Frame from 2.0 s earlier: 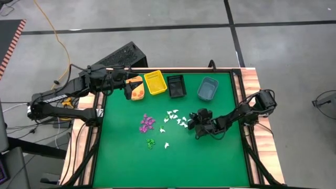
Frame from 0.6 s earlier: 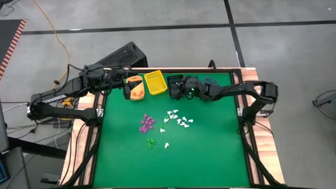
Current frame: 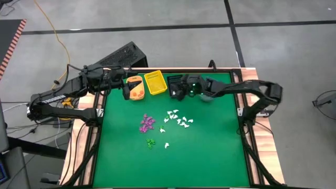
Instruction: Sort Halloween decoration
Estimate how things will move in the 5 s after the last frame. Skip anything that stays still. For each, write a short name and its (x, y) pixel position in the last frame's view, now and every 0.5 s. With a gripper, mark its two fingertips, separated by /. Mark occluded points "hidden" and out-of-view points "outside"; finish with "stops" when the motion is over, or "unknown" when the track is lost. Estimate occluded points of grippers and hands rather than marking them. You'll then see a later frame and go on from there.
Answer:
small white ghost: (191, 121) (191, 121) (191, 121) (191, 121) (191, 121) (191, 120) (191, 119) (191, 115) (184, 100) (178, 91) (175, 91)
robot's left gripper: (138, 73)/(141, 80) (138, 74)/(141, 81) (138, 73)/(142, 80) (138, 71)/(142, 77) (136, 68)/(141, 74) stops
robot's right gripper: (173, 90)/(177, 86) (193, 114)/(195, 109) (194, 122)/(196, 116) (190, 123)/(191, 117) (190, 121)/(190, 115) (189, 125)/(189, 120) (190, 122)/(190, 121) (188, 118)/(188, 117) (181, 101)/(182, 100) (173, 83)/(174, 82) (172, 83)/(174, 80)

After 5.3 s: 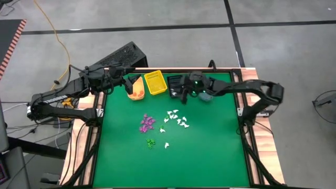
small white ghost: (184, 119) (184, 119) (184, 119) (184, 119) (184, 118) (185, 115) (186, 111) (184, 104) (180, 93) (177, 88) (174, 87)
robot's right gripper: (173, 91)/(174, 88) (192, 107)/(193, 104) (187, 115)/(189, 111) (182, 119)/(184, 116) (183, 120)/(185, 118) (184, 120)/(184, 119) (184, 116)/(184, 115) (186, 97)/(187, 96) (181, 85)/(182, 84) (175, 88)/(176, 87) (176, 86)/(178, 84)

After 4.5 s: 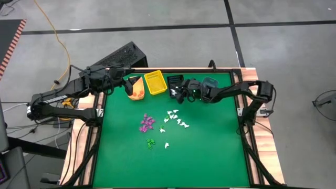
robot's right gripper: (175, 88)/(176, 87) (176, 86)/(178, 84) (174, 102)/(175, 99) (173, 113)/(172, 110) (179, 107)/(179, 104) (176, 110)/(175, 107) (175, 113)/(173, 107) (175, 110)/(174, 104) (180, 112)/(180, 108) (179, 101)/(179, 98) (178, 98)/(178, 94)

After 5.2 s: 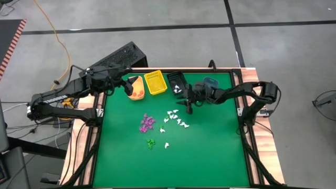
small white ghost: (175, 111) (175, 111) (176, 111) (177, 110) (177, 107) (177, 104) (177, 96) (177, 88) (177, 80) stops
robot's right gripper: (176, 103)/(176, 99) (173, 110)/(173, 107) (175, 112)/(174, 108) (176, 113)/(176, 110) (177, 113)/(177, 111) (176, 106)/(176, 104) (178, 78)/(179, 77) (177, 80)/(178, 78) (177, 85)/(179, 80) (196, 111)/(197, 107) (190, 124)/(190, 120)

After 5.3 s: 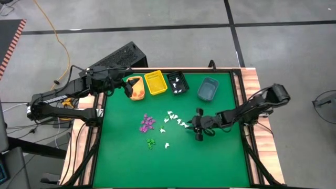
small white ghost: (186, 125) (188, 125) (190, 125) (191, 124) (192, 124) (192, 124) (192, 124) (192, 123) (188, 112) (184, 97) (180, 82)
robot's right gripper: (186, 128)/(186, 123) (184, 131)/(184, 126) (186, 127)/(186, 122) (190, 125)/(190, 120) (190, 124)/(190, 120) (189, 126)/(189, 122) (190, 127)/(190, 123) (188, 124)/(188, 123) (181, 108)/(182, 107) (175, 83)/(176, 82) (174, 82)/(177, 79)

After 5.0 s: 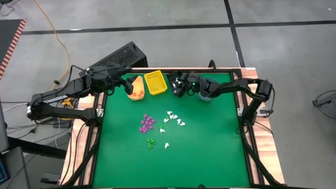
robot's left gripper: (132, 69)/(138, 75) (133, 69)/(138, 75) (134, 70)/(139, 76) (134, 71)/(139, 76) (135, 69)/(141, 74) (138, 71)/(144, 76) (139, 73)/(144, 79) stops
robot's right gripper: (174, 82)/(177, 79) (178, 89)/(180, 84) (187, 113)/(187, 107) (179, 128)/(177, 122) (188, 123)/(186, 117) (184, 124)/(182, 118) (183, 127)/(181, 122) (183, 128)/(181, 122) (183, 127)/(181, 122) (181, 127)/(180, 123) (180, 126)/(180, 124)

